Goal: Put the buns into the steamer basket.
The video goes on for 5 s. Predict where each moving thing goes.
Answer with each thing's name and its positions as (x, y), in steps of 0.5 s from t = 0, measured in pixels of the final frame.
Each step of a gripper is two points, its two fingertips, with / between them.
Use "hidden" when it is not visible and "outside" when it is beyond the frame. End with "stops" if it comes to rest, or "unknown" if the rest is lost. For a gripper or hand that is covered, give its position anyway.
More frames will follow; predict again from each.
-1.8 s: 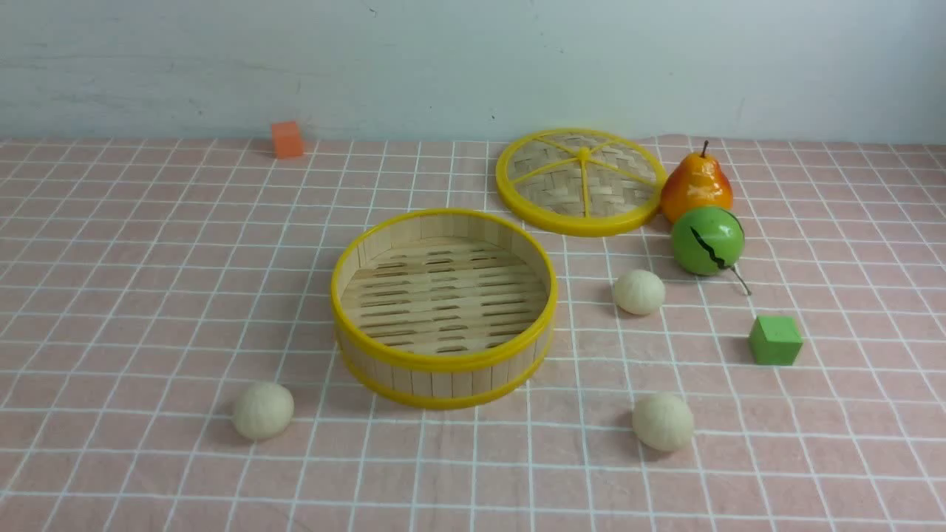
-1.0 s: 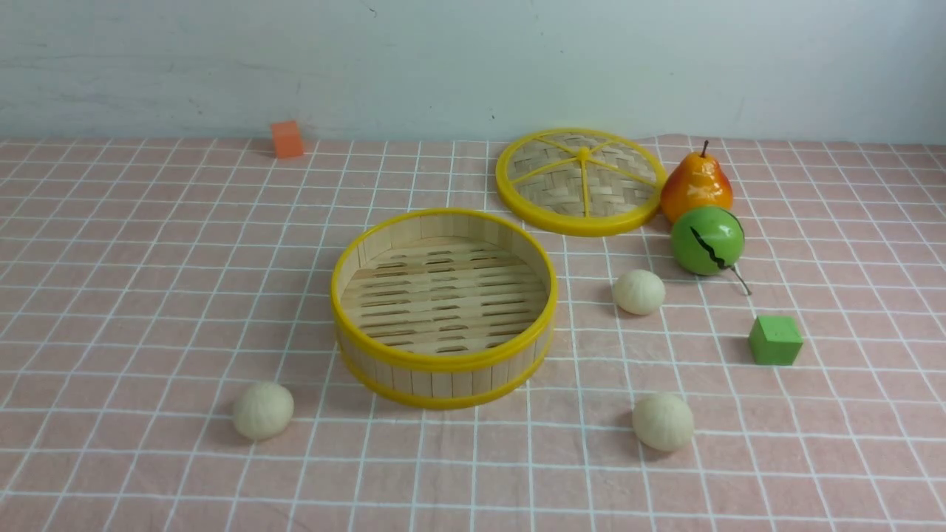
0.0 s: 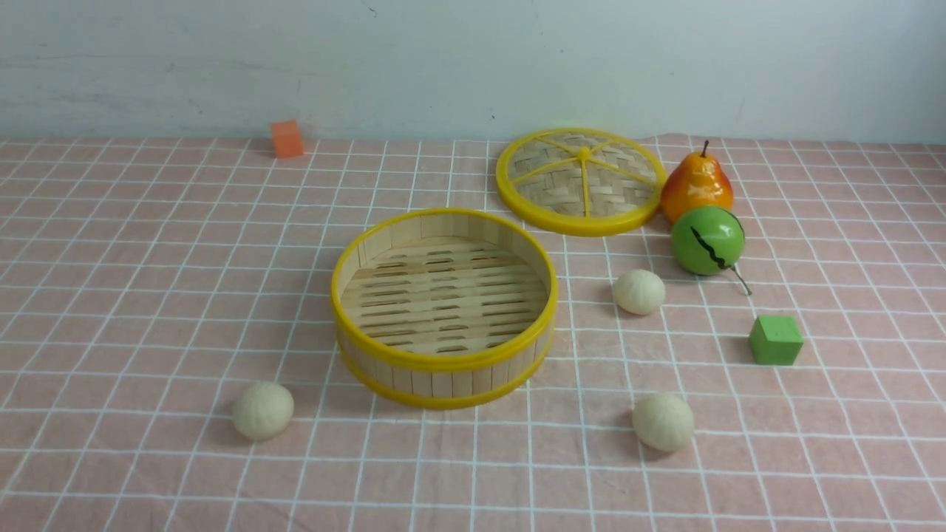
white bun: (263, 409) (263, 409) (263, 409) (263, 409) (263, 409) (263, 417) (329, 367) (395, 318) (402, 309) stops
white bun: (664, 421) (664, 421) (664, 421) (664, 421) (664, 421) (664, 421) (664, 421) (664, 421) (664, 421) (665, 422) (641, 340)
robot's left gripper: outside outside (86, 327)/(86, 327) (198, 410)/(210, 409) (226, 392)/(270, 392) (247, 401)/(288, 399) (301, 346)/(302, 346) (400, 293)/(410, 294) (335, 143)/(404, 144) (121, 194)/(148, 194) outside
robot's right gripper: outside outside (858, 442)/(861, 441) (770, 453)/(773, 452) (764, 453)/(768, 452) (753, 452)/(756, 451) (748, 447)/(752, 445) (754, 445)/(761, 443) (709, 421)/(756, 403) (649, 413)/(686, 397) (669, 363)/(672, 362)

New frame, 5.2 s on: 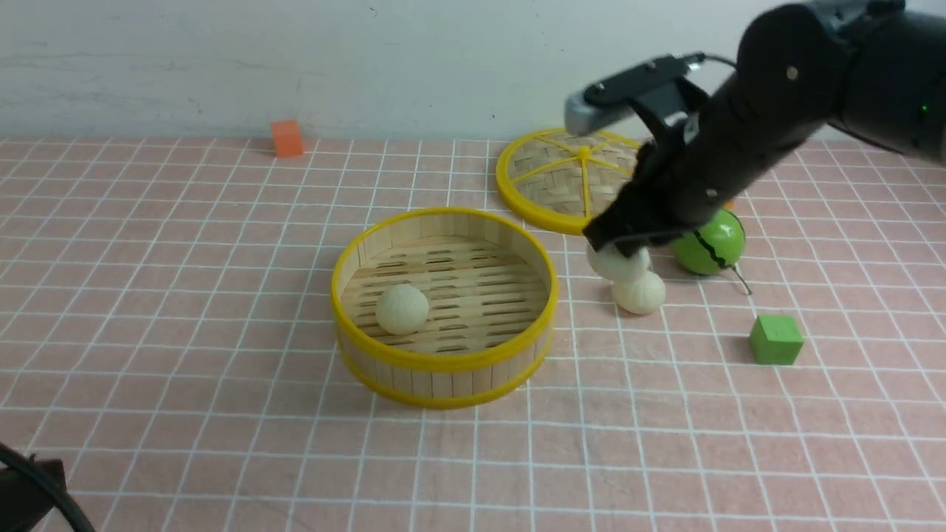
white bun: (618, 257) (511, 304) (491, 301) stops
white bun: (639, 291) (639, 291) (639, 291) (639, 291) (639, 296) (589, 234) (448, 272) stops
robot's left gripper: (47, 489)/(47, 489) (45, 459)/(45, 459) (44, 457)/(44, 457) (40, 457)/(40, 457) (45, 466)/(46, 466) (49, 457)/(52, 457) (50, 456)/(53, 456) (59, 452)/(63, 453) outside stops
robot's right gripper: (626, 252)/(629, 251) (487, 306)/(491, 301) (468, 278)/(517, 242) (628, 281)/(667, 267) (634, 292)/(654, 286) (577, 190)/(580, 189) (442, 274)/(458, 263) (456, 143)/(509, 116) (806, 136)/(807, 135) (931, 410)/(933, 409) (944, 403)/outside

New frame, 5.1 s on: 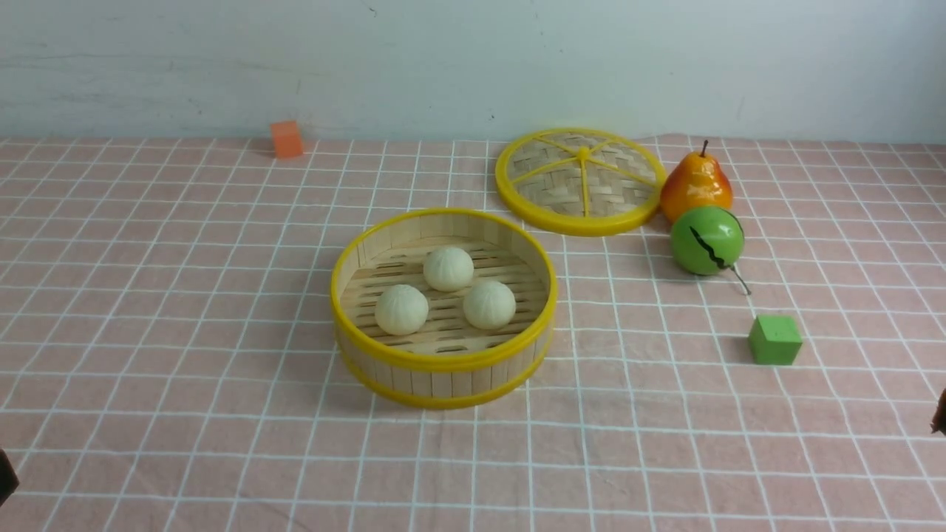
robot's left gripper: outside outside outside/(1, 477) outside/(2, 477) outside/(3, 480) outside/(16, 507) outside outside outside outside outside
robot's right gripper: (943, 404)/(945, 402) outside outside outside outside outside outside stops

